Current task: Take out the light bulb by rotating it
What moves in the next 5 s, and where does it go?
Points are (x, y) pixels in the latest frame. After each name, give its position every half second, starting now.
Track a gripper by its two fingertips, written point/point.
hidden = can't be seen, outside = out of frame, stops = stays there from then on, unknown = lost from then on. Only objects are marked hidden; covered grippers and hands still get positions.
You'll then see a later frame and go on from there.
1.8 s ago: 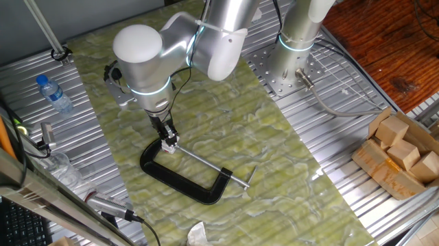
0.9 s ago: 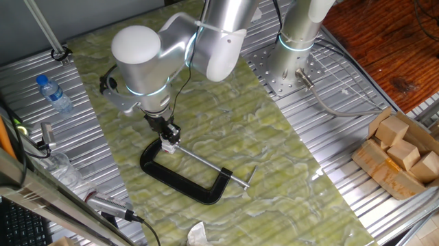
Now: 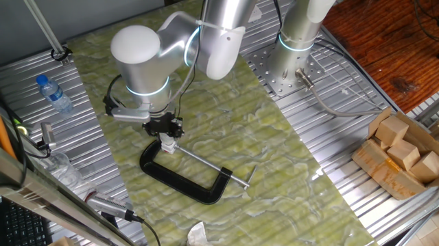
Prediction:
gripper: (178, 138)/(164, 137) (178, 136)/(164, 139) (178, 135)/(165, 140) (178, 135)/(165, 140) (181, 135)/(161, 140) (182, 137)/(159, 136) (179, 142)/(160, 131) (176, 144)/(163, 128) (175, 144)/(163, 127) (174, 144)/(164, 127) (172, 142)/(166, 132)

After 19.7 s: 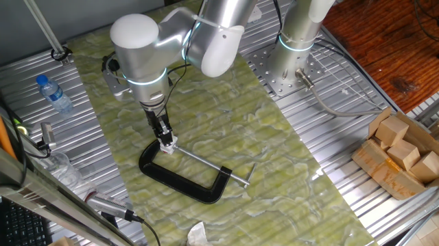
gripper: (170, 143)/(162, 130) (170, 144)/(163, 131) (170, 143)/(163, 133) (171, 143)/(163, 134) (172, 142)/(163, 134) (173, 142)/(163, 135) (173, 141)/(162, 135) (174, 140)/(161, 136) stops

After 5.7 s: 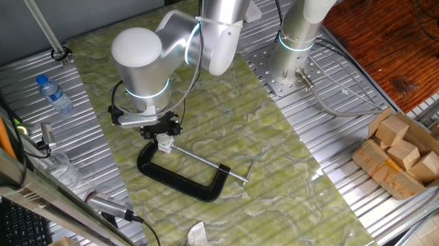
white textured foam pad: hidden hidden hidden hidden hidden hidden hidden (427, 10) (422, 13) (414, 18) (414, 18)
gripper: (174, 137)/(161, 139) (178, 136)/(157, 138) (179, 139)/(156, 135) (176, 143)/(159, 131) stops

